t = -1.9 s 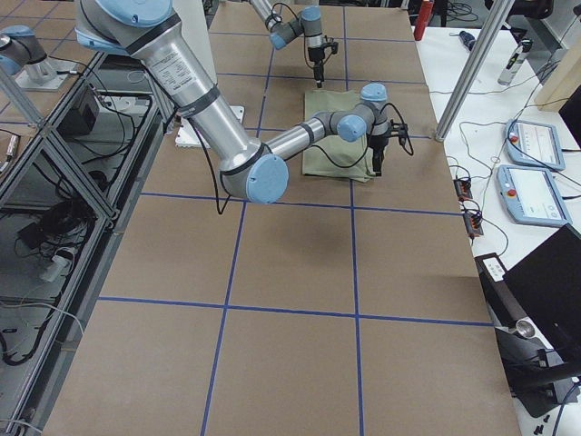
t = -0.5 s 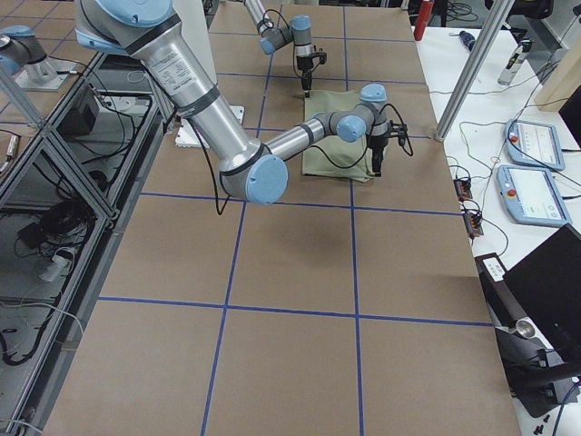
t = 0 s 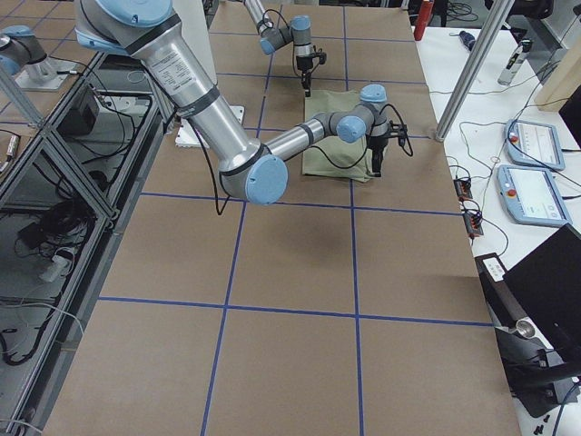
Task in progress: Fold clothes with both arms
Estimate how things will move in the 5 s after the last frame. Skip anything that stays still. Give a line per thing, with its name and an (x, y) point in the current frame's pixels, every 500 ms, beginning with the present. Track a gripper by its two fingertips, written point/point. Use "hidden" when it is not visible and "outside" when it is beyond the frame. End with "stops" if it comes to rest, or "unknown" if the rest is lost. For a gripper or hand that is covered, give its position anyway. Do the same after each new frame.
olive green shirt: (339, 134) (337, 130) (342, 121) (354, 111) (363, 106) stops
robot's left gripper: (308, 97)/(308, 98) (313, 90)/(313, 91) (344, 75)/(344, 75) (379, 69)/(379, 70) (393, 65)/(392, 68) (391, 56)/(385, 66) stops
robot's right gripper: (380, 161)/(378, 177) (380, 161)/(378, 177) (380, 160)/(378, 175) (380, 155)/(378, 171) (378, 144)/(376, 160) (369, 122)/(368, 137) (363, 123)/(363, 137) (360, 127)/(359, 140) (360, 130)/(359, 140) stops

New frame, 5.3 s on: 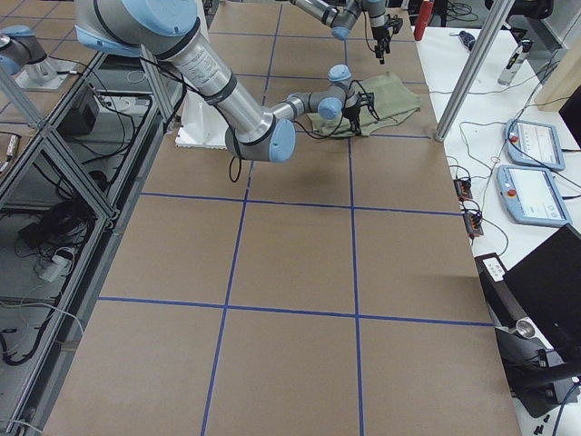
olive green shirt: (366, 106) (358, 111) (351, 116) (343, 124) (335, 133) stops
robot's right gripper: (359, 133)/(359, 136) (355, 128)/(355, 128) (330, 133)/(330, 133) (309, 145)/(309, 145) (306, 147)/(305, 151) (318, 130)/(318, 143) (320, 136)/(321, 146) (313, 143)/(316, 152) (309, 149)/(313, 158) (310, 154)/(315, 162) (311, 162)/(315, 170)

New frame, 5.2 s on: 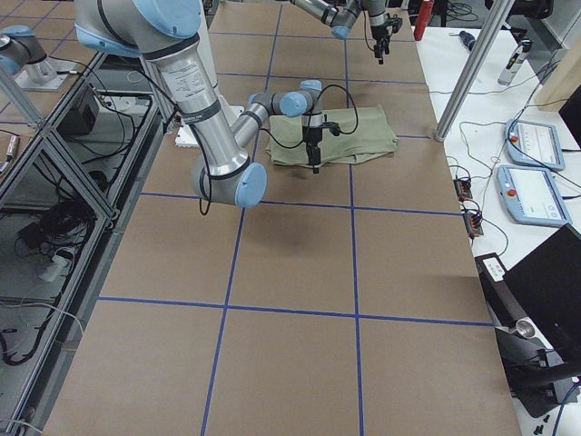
robot's left gripper: (386, 56)/(381, 65) (387, 56)/(381, 65) (387, 55)/(382, 64) (386, 56)/(380, 64) (384, 56)/(378, 64) (383, 56)/(377, 64) (379, 56)/(373, 63) (354, 61)/(352, 64) (305, 74)/(306, 74) (277, 94)/(282, 94) (272, 104)/(277, 106)
robot's right gripper: (311, 168)/(316, 176) (314, 176)/(320, 184) (336, 148)/(341, 159) (351, 142)/(355, 154) (348, 152)/(353, 163) (351, 161)/(358, 171) (359, 170)/(367, 181) (349, 154)/(351, 172) (318, 145)/(311, 166) (306, 142)/(297, 163) (305, 142)/(296, 162)

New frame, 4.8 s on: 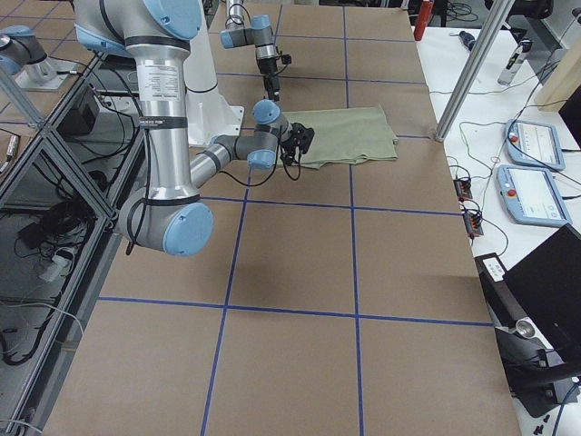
robot's left gripper: (272, 101)/(277, 102) (274, 106)/(279, 108) (274, 109)/(279, 111) (272, 111)/(278, 113) (273, 112)/(278, 115) (272, 113)/(277, 116) (272, 115)/(276, 117) (273, 117)/(275, 118) (274, 116)/(274, 116) stops
robot's right gripper: (305, 142)/(296, 162) (305, 142)/(296, 162) (305, 142)/(296, 162) (305, 141)/(296, 162) (304, 141)/(296, 162) (304, 142)/(296, 162) (304, 142)/(296, 162) (304, 140)/(294, 160) (297, 132)/(283, 148) (288, 134)/(274, 148) (287, 142)/(272, 155)

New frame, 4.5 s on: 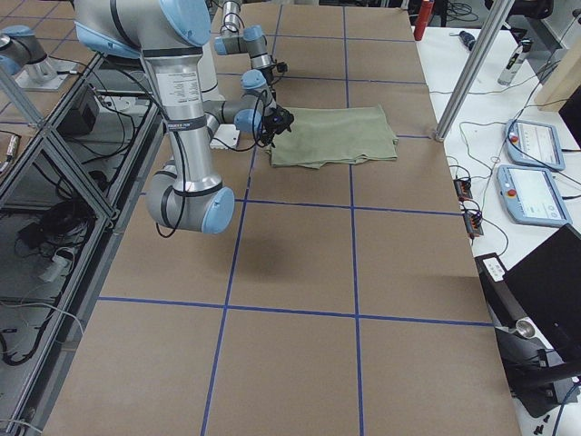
olive green shirt: (332, 135) (332, 135) (332, 135) (332, 135) (332, 135) (331, 133) (331, 132) (328, 132) (324, 134) stops
robot's left gripper: (274, 113)/(274, 113) (273, 112)/(274, 112) (273, 112)/(274, 112) (273, 112)/(274, 112) (273, 112)/(274, 112) (273, 112)/(273, 112) (270, 102)/(270, 102) (263, 73)/(263, 73) (286, 82)/(286, 82) (315, 91)/(315, 91) (327, 100)/(327, 101)
robot's right gripper: (289, 133)/(274, 147) (287, 141)/(272, 155) (286, 145)/(271, 158) (286, 148)/(271, 160) (286, 151)/(275, 160) (284, 151)/(283, 152) (283, 135)/(282, 136) (270, 102)/(268, 103) (288, 108)/(287, 109) (313, 120)/(312, 121) (333, 132)/(332, 133)

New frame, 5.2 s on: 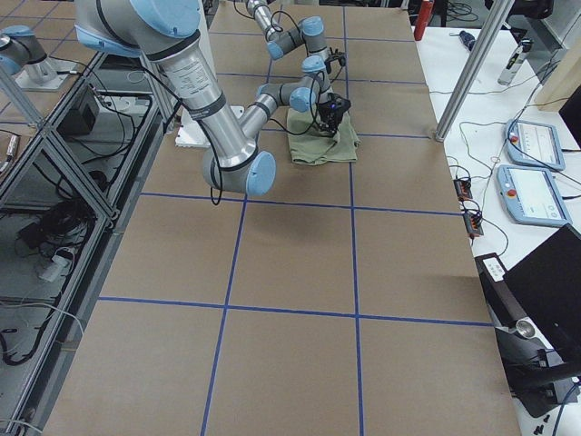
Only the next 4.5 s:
robot's left gripper: (330, 102)/(330, 103) (339, 101)/(339, 101) (340, 100)/(341, 101) (344, 89)/(344, 96) (349, 79)/(347, 87) (349, 79)/(347, 87) (349, 79)/(347, 86) (341, 86)/(341, 94) (332, 102)/(331, 112) (341, 110)/(341, 122)
robot's right gripper: (337, 135)/(336, 136) (345, 139)/(344, 140) (347, 143)/(346, 144) (350, 126)/(342, 137) (329, 120)/(323, 134) (332, 132)/(330, 145) (360, 146)/(358, 158) (390, 149)/(390, 161) (392, 144)/(393, 158) (392, 144)/(393, 158)

